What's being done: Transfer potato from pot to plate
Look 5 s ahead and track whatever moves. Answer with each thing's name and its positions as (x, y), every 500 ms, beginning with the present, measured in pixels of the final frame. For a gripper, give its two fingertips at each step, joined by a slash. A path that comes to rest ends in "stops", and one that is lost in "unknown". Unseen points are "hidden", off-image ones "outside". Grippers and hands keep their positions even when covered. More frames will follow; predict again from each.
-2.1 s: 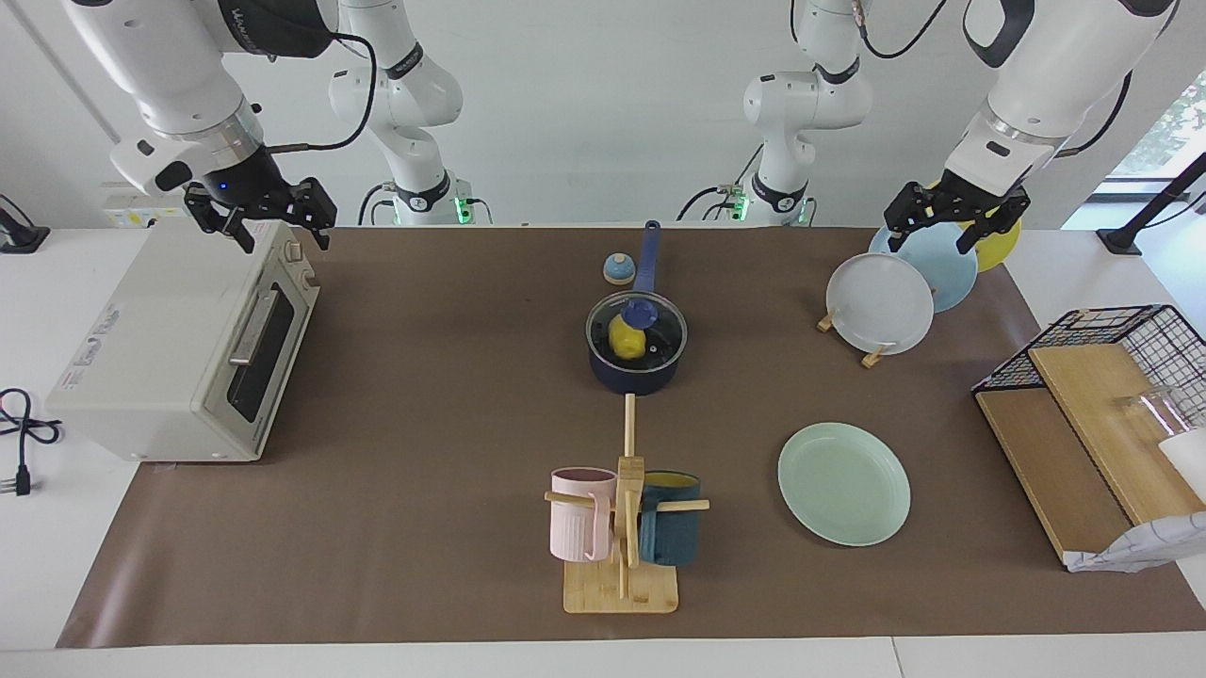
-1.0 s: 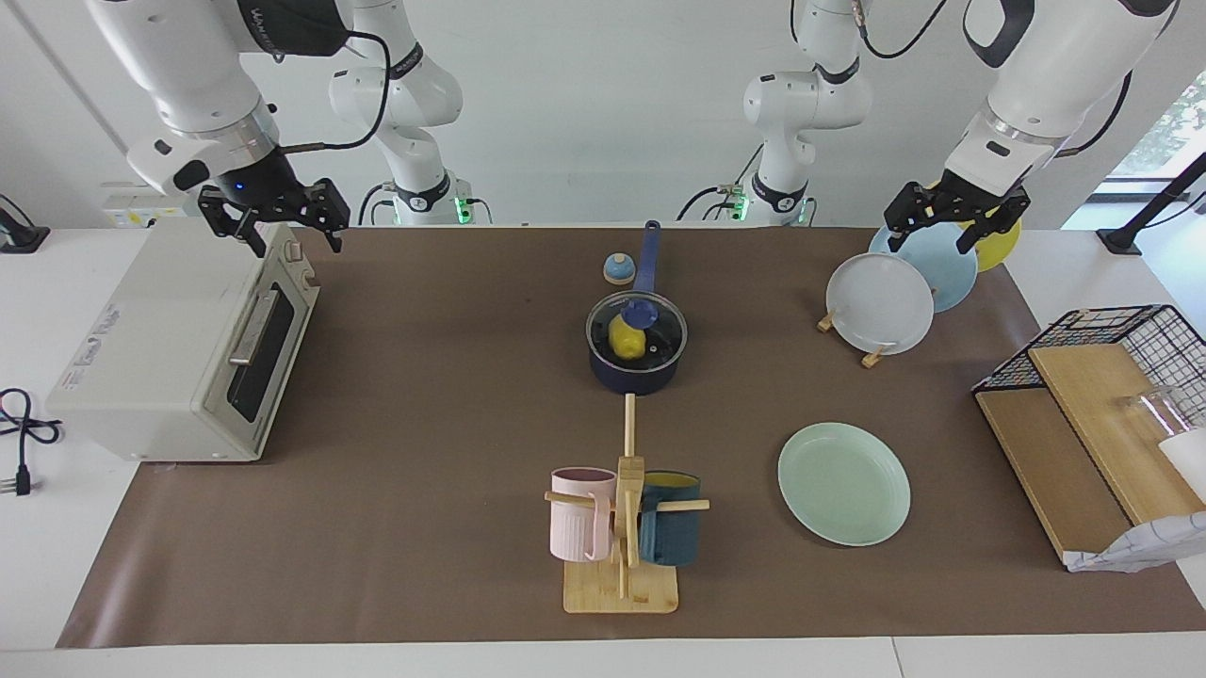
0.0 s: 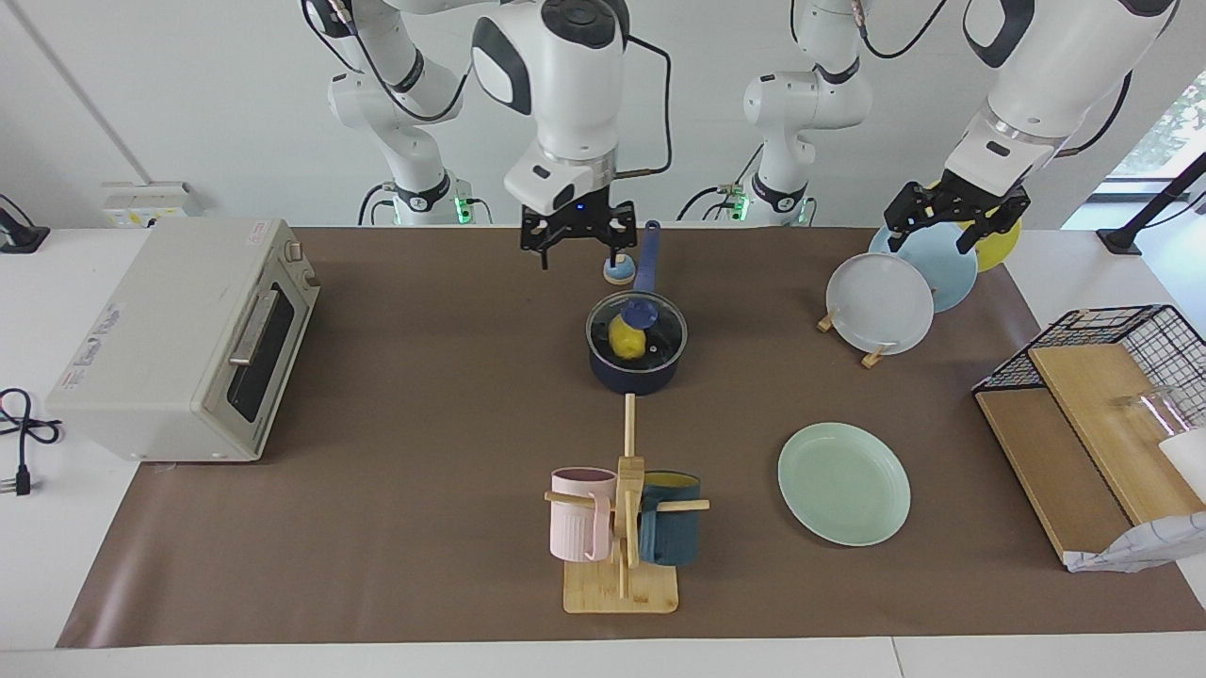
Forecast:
glass lid with blue knob: (637, 330) (637, 330) (637, 330) (637, 330) (637, 330) (608, 339) (545, 361) (437, 401) (376, 419) (379, 404) (381, 405)
robot's left gripper: (896, 244)/(960, 244) (896, 244)/(960, 244) (896, 244)/(960, 244) (896, 244)/(960, 244) (896, 244)/(960, 244) (891, 243)/(955, 243) (816, 255)/(878, 254) (643, 291)/(697, 287) (611, 335)/(660, 329) (604, 338)/(652, 331) (601, 341)/(648, 335)
robot's right gripper: (583, 265)/(643, 264) (614, 312)/(668, 308) (615, 321)/(667, 317) (617, 322)/(664, 318) (622, 324)/(657, 321) (612, 317)/(649, 314) (519, 355)/(560, 348) (387, 402)/(430, 391) (354, 409)/(393, 399) (355, 400)/(393, 391) (328, 381)/(387, 368)

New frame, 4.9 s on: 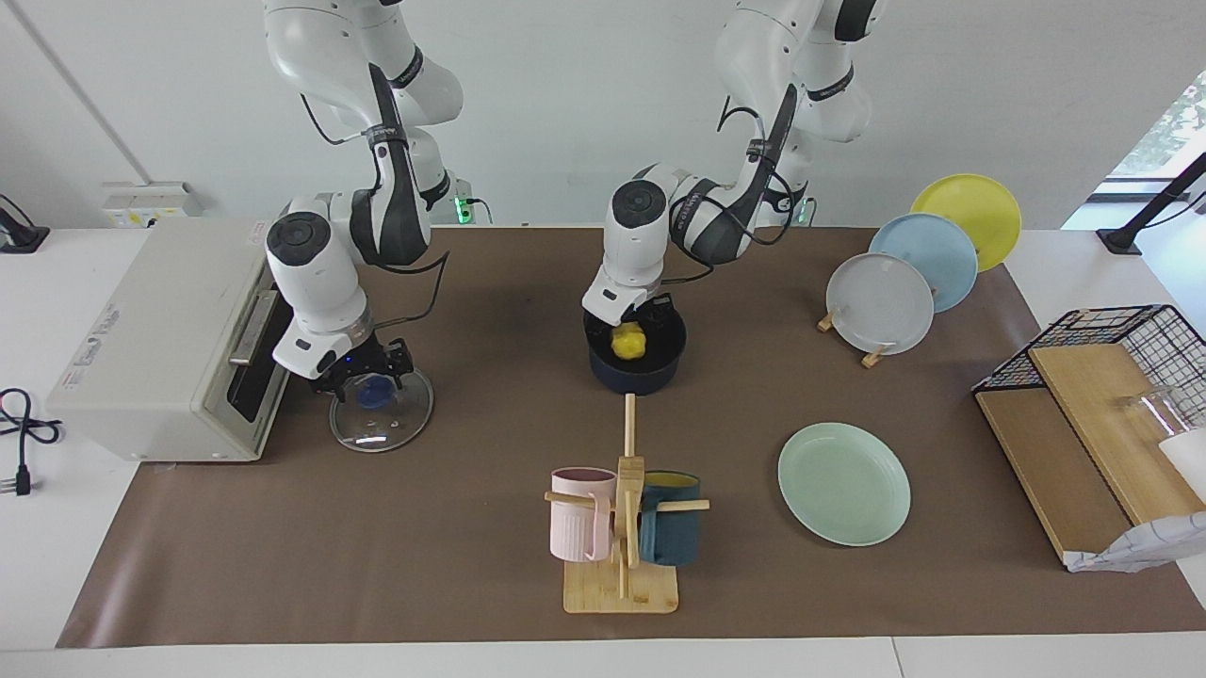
yellow potato: (627, 337) (627, 337) (629, 341) (687, 323) (755, 356) (864, 452) (848, 473) stops
robot's left gripper: (601, 340)/(648, 333) (603, 342)/(647, 336) (612, 345)/(643, 340) (661, 317)/(696, 311) (829, 372)/(866, 368) (847, 458)/(882, 455) (835, 471)/(870, 469) (831, 466)/(885, 465) (885, 366)/(946, 362) (896, 249)/(957, 244) (889, 256)/(949, 251)
robot's right gripper: (340, 394)/(395, 382) (290, 313)/(357, 303) (266, 286)/(335, 281) (262, 278)/(330, 274) (251, 277)/(320, 274) (249, 275)/(318, 273) stops

